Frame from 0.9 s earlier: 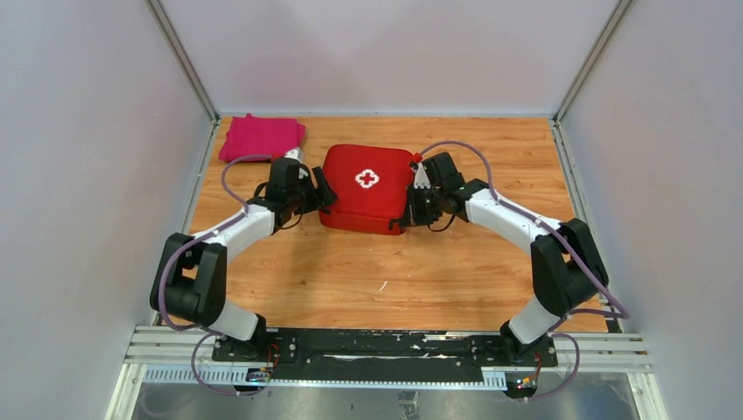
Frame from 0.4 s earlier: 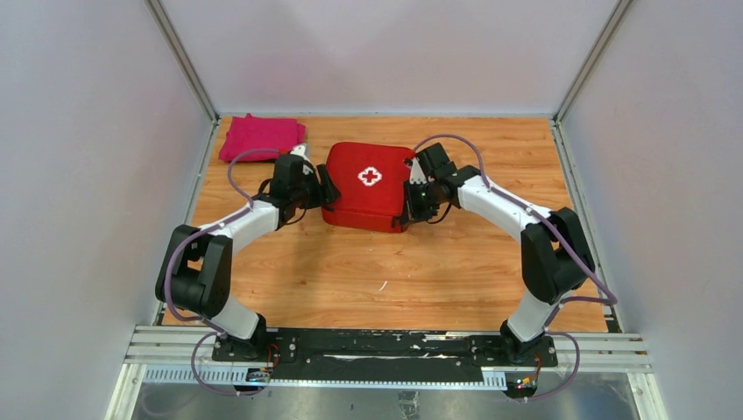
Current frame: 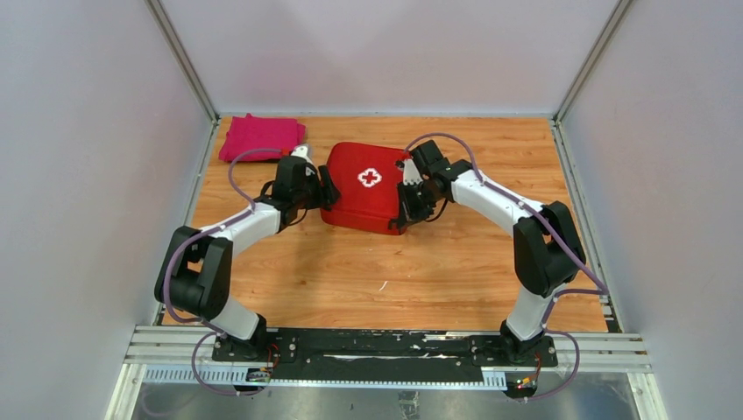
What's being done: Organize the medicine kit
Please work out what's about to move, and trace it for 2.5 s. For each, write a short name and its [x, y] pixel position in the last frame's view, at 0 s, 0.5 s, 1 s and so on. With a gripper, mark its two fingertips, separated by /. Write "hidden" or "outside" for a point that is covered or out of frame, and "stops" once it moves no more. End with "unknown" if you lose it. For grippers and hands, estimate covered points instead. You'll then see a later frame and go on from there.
robot's left gripper: [322, 198]/[341, 194] [321, 204]/[342, 201] [299, 205]/[329, 200] [265, 215]/[300, 213] [251, 221]/[288, 218] [248, 223]/[285, 219]
robot's right gripper: [396, 227]/[396, 227] [396, 230]/[398, 230] [411, 220]/[423, 216] [454, 223]/[488, 217] [480, 235]/[518, 231] [481, 236]/[519, 232]

